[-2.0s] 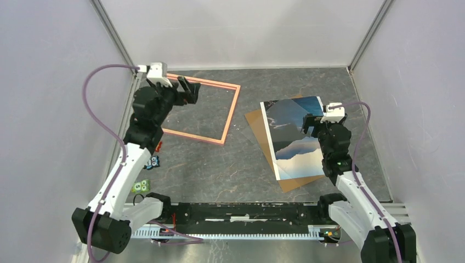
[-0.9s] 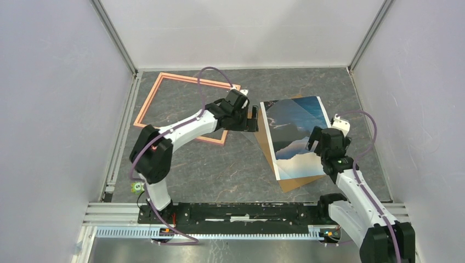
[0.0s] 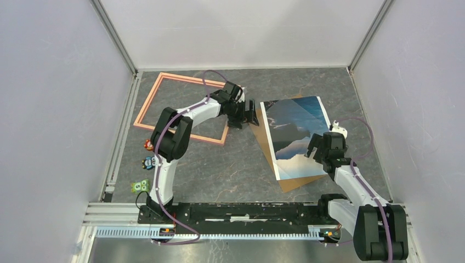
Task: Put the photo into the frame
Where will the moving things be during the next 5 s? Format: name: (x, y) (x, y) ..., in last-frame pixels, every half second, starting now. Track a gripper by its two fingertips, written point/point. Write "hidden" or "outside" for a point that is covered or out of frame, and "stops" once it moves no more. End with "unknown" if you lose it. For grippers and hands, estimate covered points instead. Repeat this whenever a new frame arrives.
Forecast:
clear plastic sheet: (279, 131) (279, 131) (279, 131) (279, 131) (279, 131) (279, 131) (277, 130) (256, 124) (244, 127) stops
robot's left gripper: (243, 127)/(258, 125) (246, 130)/(258, 124) (244, 130)/(257, 125) (245, 131)/(258, 125) (249, 133)/(258, 127) (256, 133)/(259, 129) (256, 135)/(256, 135) (227, 121)/(227, 121) (200, 128)/(201, 127) (180, 129)/(193, 122) (206, 128)/(218, 121)
robot's right gripper: (309, 151)/(328, 158) (308, 150)/(327, 157) (317, 154)/(336, 163) (320, 152)/(339, 162) (319, 150)/(338, 160) (317, 149)/(335, 159) (314, 150)/(333, 158) (300, 149)/(317, 151) (281, 149)/(295, 149) (278, 149)/(290, 149) (276, 153)/(287, 153)

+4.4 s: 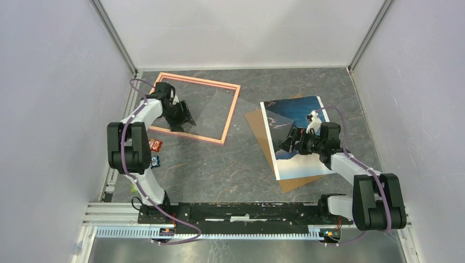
clear plastic sheet: (243, 127) (242, 127) (241, 128) (240, 128) (240, 128) (237, 127) (237, 125) (238, 124) (237, 126) (228, 121) (215, 114)
robot's left gripper: (185, 130)/(195, 124) (200, 122)/(214, 116) (207, 138)/(219, 129) (211, 159)/(217, 150) (218, 148)/(218, 145) (211, 137)/(211, 137) (212, 137)/(212, 137) (213, 138)/(213, 138) (214, 146)/(214, 139) (200, 142)/(203, 127) (170, 114)/(183, 101)
robot's right gripper: (279, 146)/(292, 147) (276, 152)/(288, 153) (276, 151)/(286, 154) (276, 149)/(287, 152) (276, 155)/(286, 157) (270, 155)/(279, 158) (266, 142)/(269, 148) (267, 135)/(268, 137) (265, 136)/(265, 136) (259, 130)/(259, 130) (244, 121)/(244, 121)

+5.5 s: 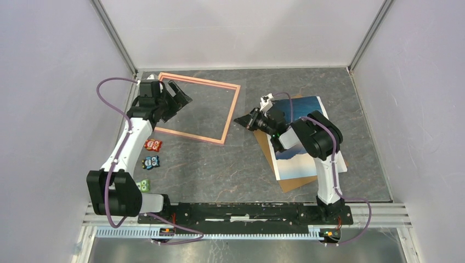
clear plastic sheet: (198, 110) (194, 107) (190, 104) (190, 103) (190, 103) (190, 102) (190, 101) (187, 100) (187, 100) (183, 93) (183, 98)
robot's left gripper: (176, 112)/(190, 99) (178, 99)/(194, 88) (173, 99)/(192, 91) (172, 100)/(190, 91) (173, 101)/(191, 92) (173, 102)/(191, 93) (172, 102)/(190, 93) (173, 102)/(190, 93) (173, 102)/(191, 94) (159, 99)/(177, 88) (154, 96)/(171, 86)
robot's right gripper: (235, 120)/(235, 120) (224, 112)/(224, 112) (219, 111)/(219, 111) (220, 110)/(220, 110) (219, 109)/(219, 109) (218, 105)/(218, 105) (217, 107)/(217, 108) (208, 107)/(211, 109) (207, 107)/(207, 107) (199, 92)/(199, 92) (191, 94)/(191, 94)

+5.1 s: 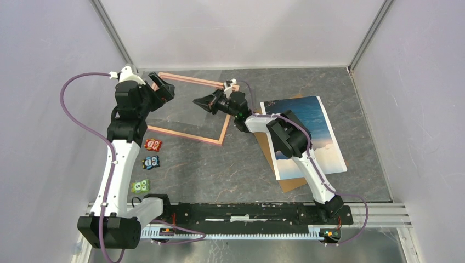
clear plastic sheet: (183, 99) (187, 108) stops
robot's right gripper: (195, 101)/(195, 101) (206, 118)/(206, 118) (207, 117)/(207, 117) (209, 114)/(209, 114) (207, 113)/(207, 113) (208, 113)/(208, 113) stops

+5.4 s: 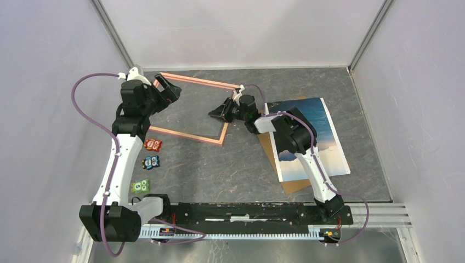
robot's left gripper: (163, 99)/(179, 89) (164, 98)/(180, 88) (165, 98)/(181, 88) (168, 98)/(184, 88) (206, 110)/(220, 104) (254, 161)/(269, 161) (283, 160)/(298, 161) (284, 165)/(300, 164) (283, 163)/(300, 162) (280, 158)/(296, 156) (277, 154)/(292, 151)
robot's right gripper: (210, 114)/(212, 115) (210, 110)/(219, 114) (221, 110)/(233, 112) (232, 107)/(244, 107) (254, 101)/(270, 97) (298, 142)/(316, 146) (339, 150)/(353, 164) (343, 157)/(354, 171) (335, 156)/(345, 168) (325, 148)/(332, 159) (322, 139)/(330, 150)

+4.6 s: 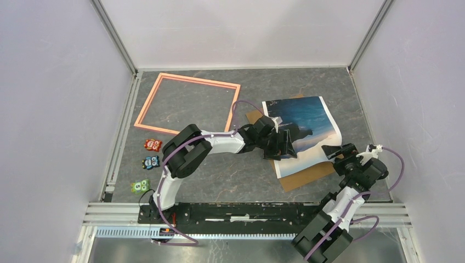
landscape photo with white back: (302, 135) (301, 135) (301, 134) (305, 123) (310, 102) (237, 60) (236, 117) stops
robot's left gripper: (280, 158)/(295, 156) (275, 151)/(289, 148) (274, 150)/(288, 147) (269, 151)/(283, 148) (237, 107)/(253, 108) (139, 92)/(154, 90) (169, 94)/(189, 91) (184, 94)/(206, 94) (186, 98)/(209, 100) (187, 102)/(211, 105) (186, 101)/(209, 104)
robot's right gripper: (323, 146)/(329, 156) (321, 139)/(329, 150) (324, 141)/(331, 148) (328, 144)/(328, 144) (331, 101)/(331, 101) (225, 97)/(225, 97) (239, 143)/(238, 136) (245, 154)/(256, 135) (252, 165)/(266, 165) (249, 156)/(255, 163) (245, 144)/(248, 151)

